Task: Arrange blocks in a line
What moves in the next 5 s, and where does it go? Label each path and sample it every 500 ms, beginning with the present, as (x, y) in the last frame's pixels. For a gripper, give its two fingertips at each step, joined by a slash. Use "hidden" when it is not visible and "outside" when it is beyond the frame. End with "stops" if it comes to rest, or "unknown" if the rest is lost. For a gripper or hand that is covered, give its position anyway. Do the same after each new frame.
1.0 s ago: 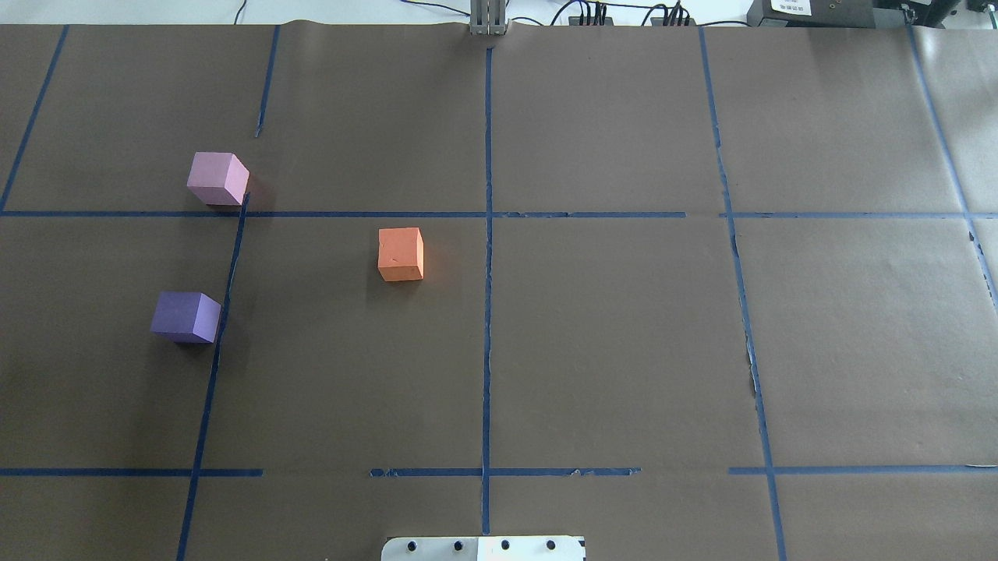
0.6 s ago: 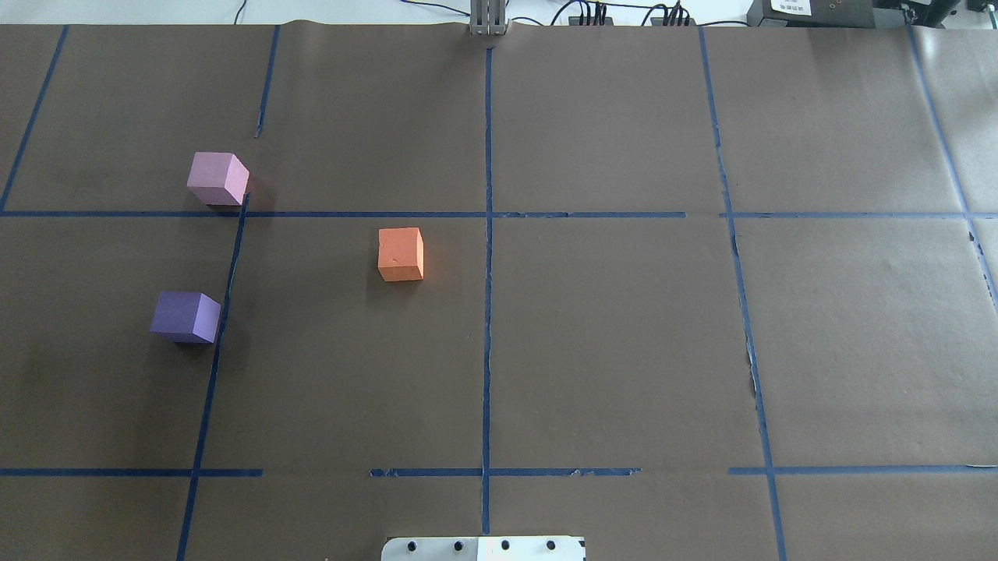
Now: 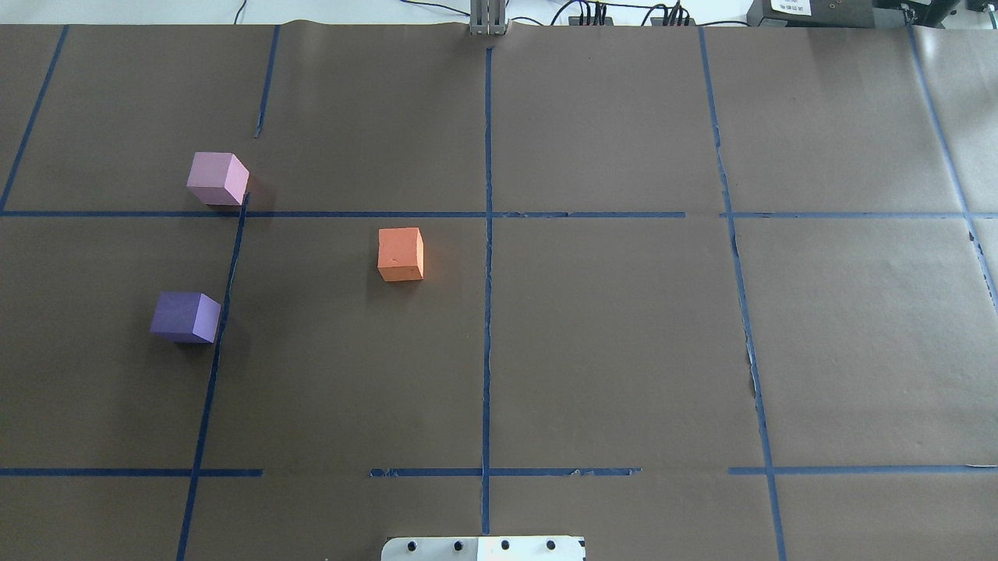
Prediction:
orange block: (401, 254) (401, 254) (401, 254) (401, 254) (401, 254) (401, 254) (401, 256) (375, 247) (301, 217) (214, 225) (205, 238)
black robot gripper: outside (41, 140)/(121, 147) (245, 162)/(313, 162) (329, 195)/(398, 189) (358, 225)/(424, 219) (363, 243)/(429, 237) (370, 257)/(427, 255) (348, 250)/(401, 250) (271, 218)/(324, 220) (177, 222)/(235, 228) (165, 233)/(225, 238)

